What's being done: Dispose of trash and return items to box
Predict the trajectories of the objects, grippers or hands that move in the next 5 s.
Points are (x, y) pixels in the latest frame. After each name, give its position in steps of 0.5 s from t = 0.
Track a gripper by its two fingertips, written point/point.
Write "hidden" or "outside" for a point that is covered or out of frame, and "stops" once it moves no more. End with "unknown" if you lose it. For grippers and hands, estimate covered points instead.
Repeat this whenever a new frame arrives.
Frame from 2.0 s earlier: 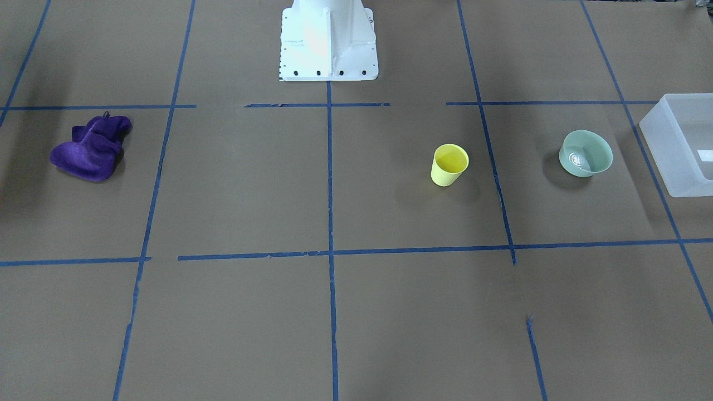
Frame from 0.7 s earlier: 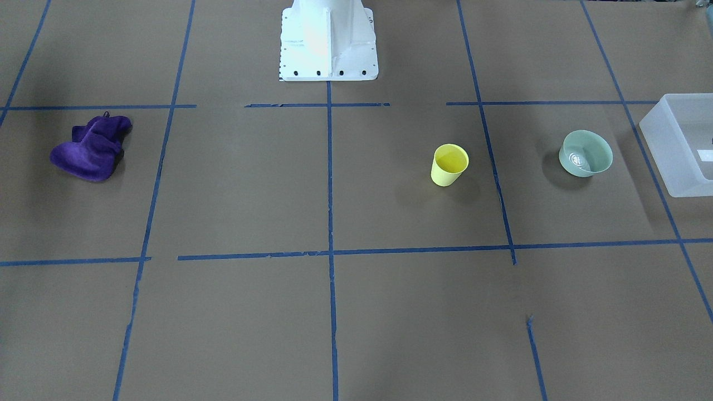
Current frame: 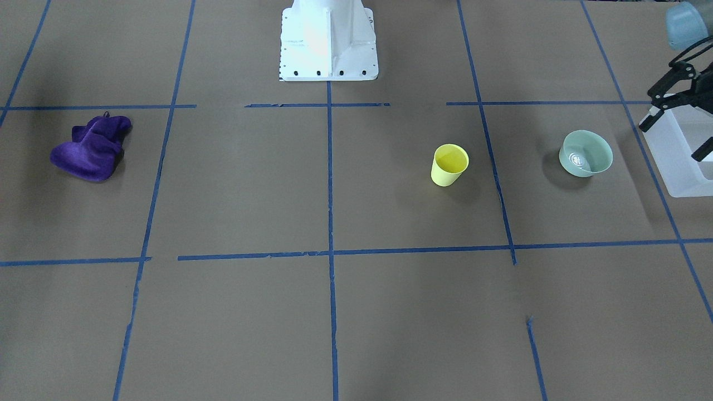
yellow cup: (449, 165) (449, 165) (449, 165) (449, 164) (449, 162) (460, 160) (588, 150) (658, 145) hidden (702, 109) (689, 114)
robot's left gripper: (692, 159)/(643, 132) (570, 148)/(534, 130) (519, 158)/(489, 156) (493, 160)/(472, 160) (475, 158)/(457, 157) (473, 156)/(472, 156) (584, 150)/(583, 149) outside outside outside (704, 114)/(703, 113)
robot's right gripper: outside outside outside outside outside outside outside outside (12, 115)/outside (28, 119)/outside (32, 118)/outside

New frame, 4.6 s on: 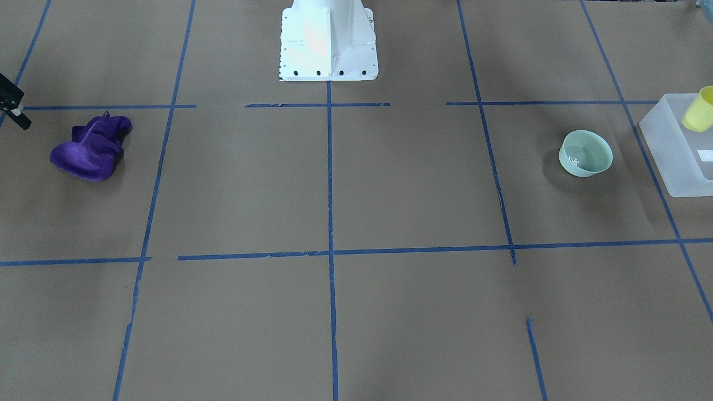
yellow cup: (702, 109) (684, 116) (673, 120) stops
robot's left gripper: outside (700, 115)/(698, 114) (706, 123)/(687, 114) outside/(690, 128) outside/(695, 137) outside/(701, 146) outside/(704, 150) outside/(707, 156) outside/(708, 154) outside/(662, 144) (644, 157)/(604, 149)
robot's right gripper: (29, 119)/outside (35, 117)/outside (54, 118)/(8, 132) (94, 132)/(49, 141) (111, 132)/(72, 137) (91, 136)/(84, 137) outside outside outside outside outside

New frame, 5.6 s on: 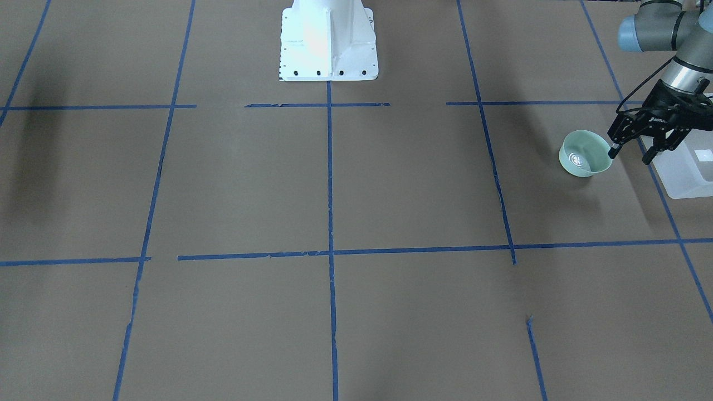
pale green bowl: (586, 154) (586, 154) (588, 153) (604, 140) (653, 131) hidden hidden hidden (709, 156) stops
robot's left gripper: (644, 164)/(612, 158) (633, 164)/(604, 158) (609, 164)/(594, 160) (606, 153)/(605, 152) (678, 142)/(676, 141) outside outside outside outside outside outside

